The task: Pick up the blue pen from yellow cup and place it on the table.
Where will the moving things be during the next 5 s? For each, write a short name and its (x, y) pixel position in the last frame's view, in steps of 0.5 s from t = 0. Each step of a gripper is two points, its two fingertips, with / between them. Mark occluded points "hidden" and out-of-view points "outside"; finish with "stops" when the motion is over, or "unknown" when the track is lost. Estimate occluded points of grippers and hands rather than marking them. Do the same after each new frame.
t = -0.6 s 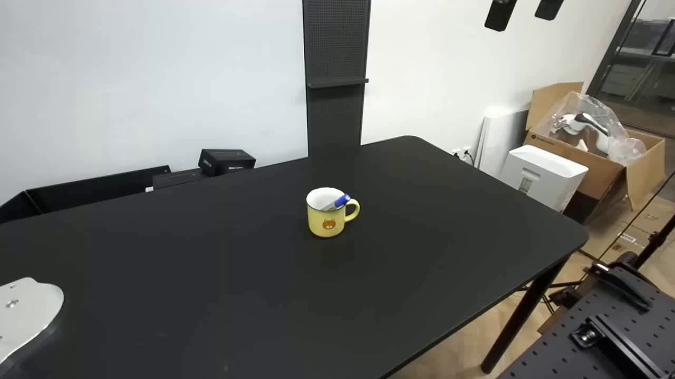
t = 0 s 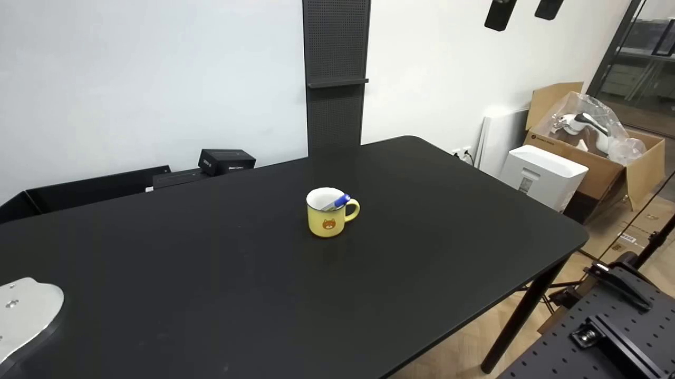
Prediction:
gripper: (542, 15)/(496, 25) (535, 19)/(490, 28) (478, 56)/(443, 66) (439, 85)/(411, 102) (438, 81)/(410, 99) (411, 99)/(382, 118) (398, 157)/(374, 180) (397, 160)/(373, 183) (377, 177)/(352, 198) (350, 187)/(328, 205) (338, 193)/(327, 200)

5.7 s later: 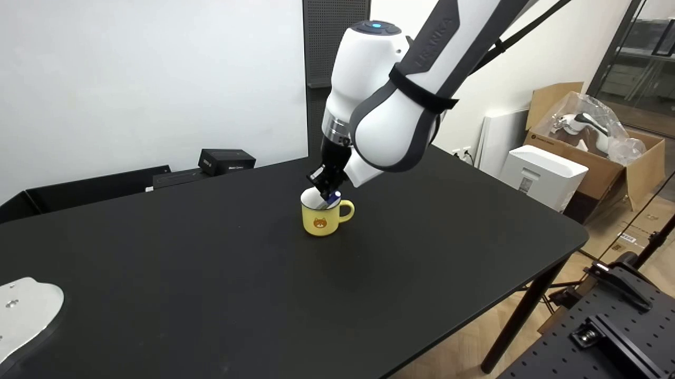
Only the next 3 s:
blue-capped pen: (324, 206) (320, 185) (308, 161) (301, 185) (295, 209) (305, 231) (319, 242)
gripper: (330, 193)/(324, 196) (322, 171)/(317, 173) (310, 148)/(304, 151) (293, 158)/(287, 162) (289, 198)/(283, 202) (302, 207)/(297, 210) (316, 201)/(299, 212)

